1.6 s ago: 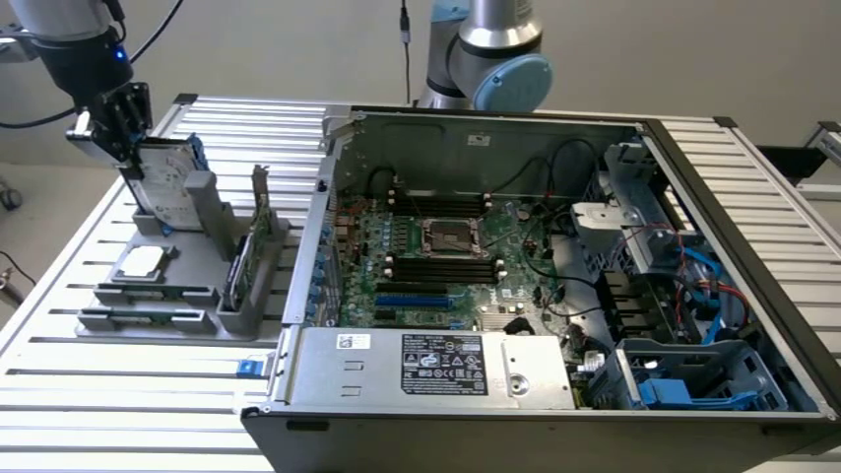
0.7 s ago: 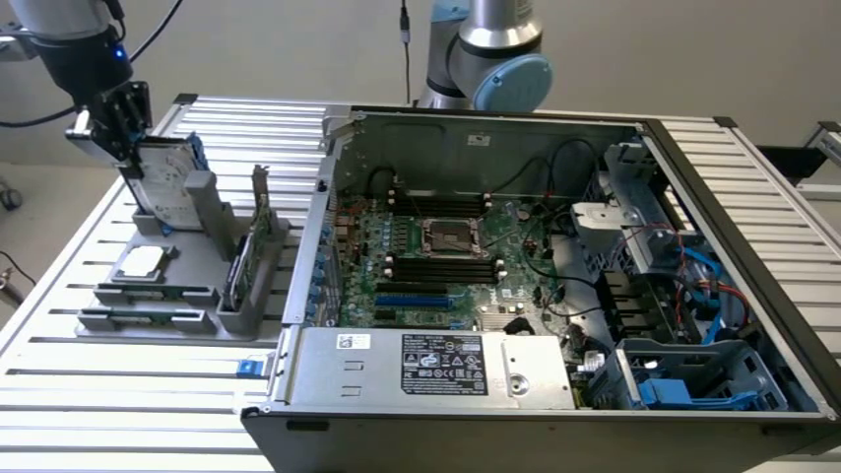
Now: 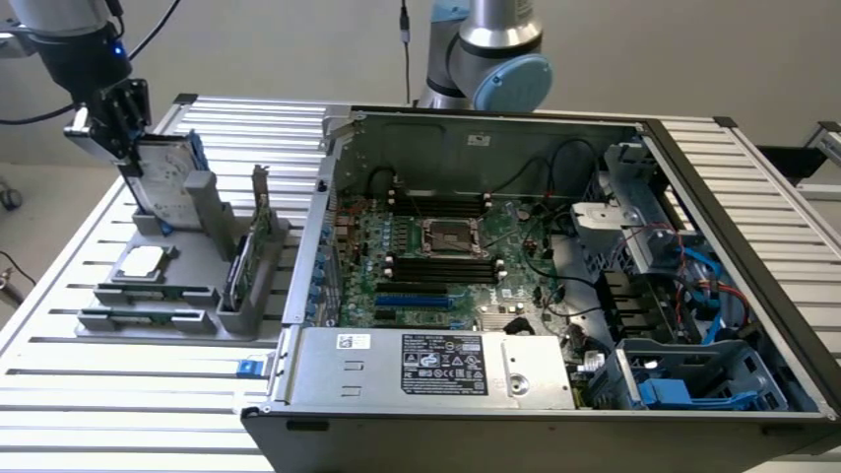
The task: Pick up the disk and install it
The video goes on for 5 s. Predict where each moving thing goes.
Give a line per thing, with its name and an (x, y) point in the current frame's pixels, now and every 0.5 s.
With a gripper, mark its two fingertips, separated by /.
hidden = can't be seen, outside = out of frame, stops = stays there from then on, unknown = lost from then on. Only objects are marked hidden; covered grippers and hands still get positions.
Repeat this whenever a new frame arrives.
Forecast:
hard disk in blue caddy: (171, 181) (169, 178) (167, 173) (164, 164) (161, 155) (157, 146) (156, 140) (157, 132) (158, 122) (166, 108) (179, 93)
gripper: (146, 168)/(139, 179) (145, 164)/(137, 175) (142, 159)/(134, 169) (137, 150)/(130, 161) (133, 140)/(124, 151) (128, 131)/(120, 142) (128, 127)/(120, 138) (127, 121)/(118, 131) (128, 109)/(119, 119) (137, 94)/(128, 104) (149, 78)/(140, 88)

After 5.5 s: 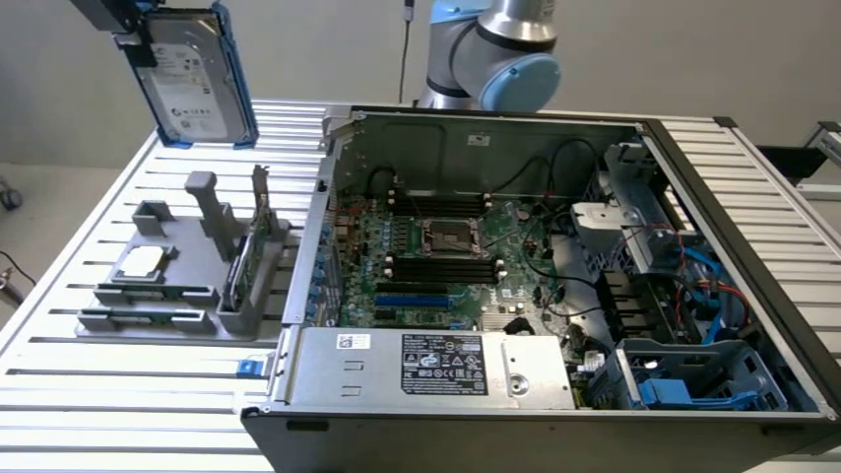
hard disk in blue caddy: (193, 76) (208, 61) (225, 46) (242, 29) (262, 21) (281, 20) (280, 30) (287, 37) (308, 40) (333, 44) (358, 48)
gripper: (161, 62)/(153, 72) (175, 45)/(167, 54) (190, 27)/(182, 37) (206, 9)/(198, 19) outside/(218, 6) (244, 0)/(238, 10) (244, 9)/(238, 20) (250, 17)/(244, 28) (275, 19)/(270, 30) (300, 22)/(295, 33) (325, 26)/(321, 37)

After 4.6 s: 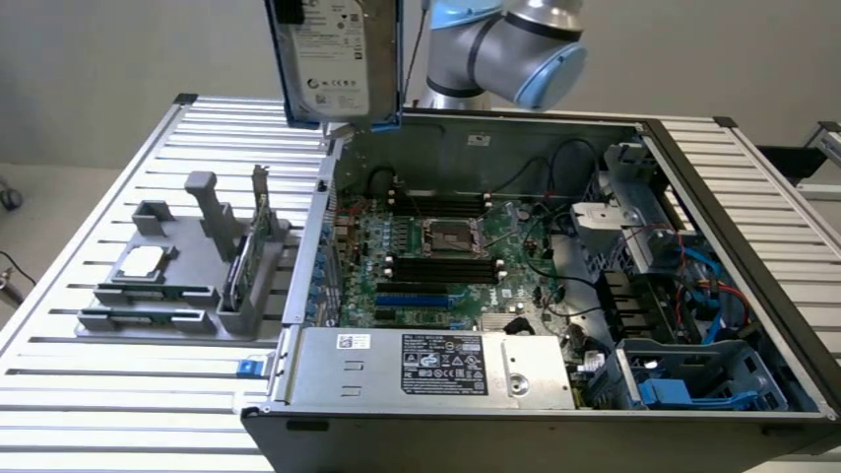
hard disk in blue caddy: (338, 45) (363, 49) (389, 53) (415, 57) (441, 61) (467, 65) (494, 70) (524, 78) (555, 85) (578, 96) (602, 107)
gripper: (305, 23)/(301, 34) (330, 26)/(327, 38) (355, 30)/(353, 42) (381, 34)/(380, 47) (406, 39)/(406, 52) (433, 45)/(434, 58) (459, 53)/(461, 66) (486, 61)/(490, 75) (512, 70)/(517, 85) (535, 80)/(541, 96) (554, 92)/(562, 109)

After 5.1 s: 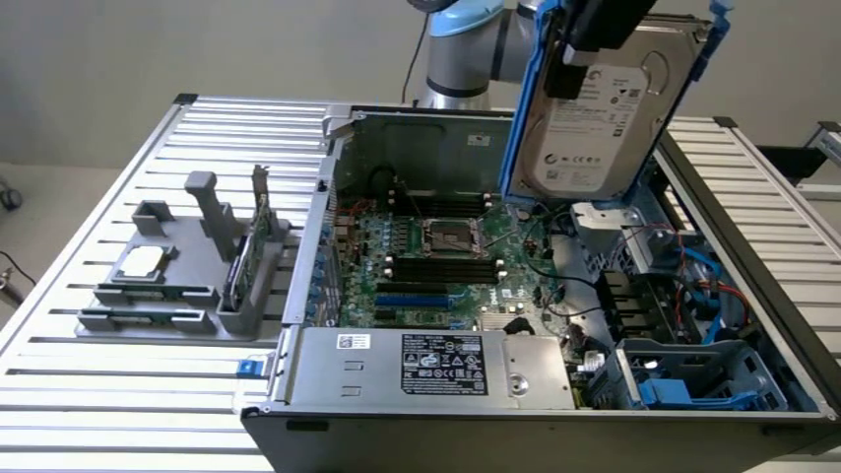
hard disk in blue caddy: (607, 109) (631, 123) (655, 136) (679, 149) (703, 163) (725, 182) (746, 205) (767, 228) (770, 242) (768, 255) (766, 267)
gripper: (558, 95)/(566, 112) (579, 109)/(588, 127) (602, 123)/(613, 142) (627, 137)/(639, 158) (652, 153)/(666, 175) (677, 171)/(693, 195) (702, 191)/(720, 217) (724, 216)/(743, 244) (734, 235)/(754, 263) (731, 245)/(749, 273) (725, 254)/(743, 282)

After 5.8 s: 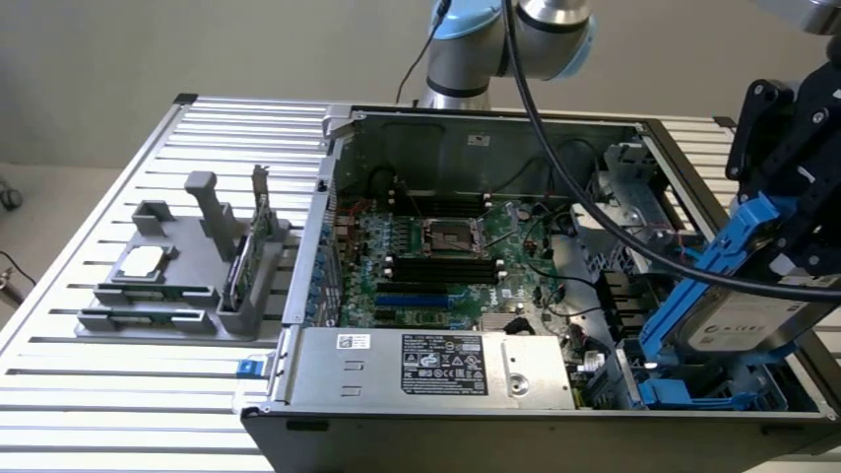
hard disk in blue caddy: (763, 286) (758, 295) (753, 300) (749, 302) (747, 303) (744, 304) (743, 306) (742, 307) (741, 308) (739, 310) (736, 314)
gripper: (722, 268)/(740, 296) (718, 278)/(736, 306) (713, 283)/(730, 311) (710, 284)/(726, 312) (708, 284)/(724, 311) (706, 285)/(722, 312) (705, 285)/(720, 313) (703, 286)/(718, 314) (702, 287)/(716, 315) (699, 289)/(713, 317) (696, 293)/(710, 320)

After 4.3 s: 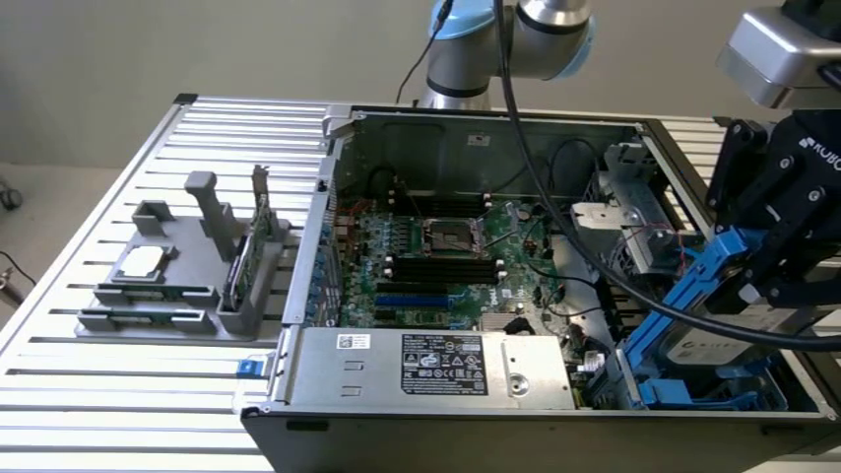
hard disk in blue caddy: (740, 309) (737, 313) (734, 317) (729, 323) (724, 330) (717, 336) (711, 343) (706, 349) (702, 355) (698, 360) (695, 364)
gripper: (700, 288)/(715, 316) (697, 291)/(711, 318) (694, 295)/(708, 323) (690, 301)/(703, 328) (684, 307)/(697, 334) (678, 314)/(690, 340) (672, 320)/(683, 346) (666, 326)/(677, 353) (660, 332)/(671, 358) (655, 338)/(665, 363) (651, 342)/(662, 367)

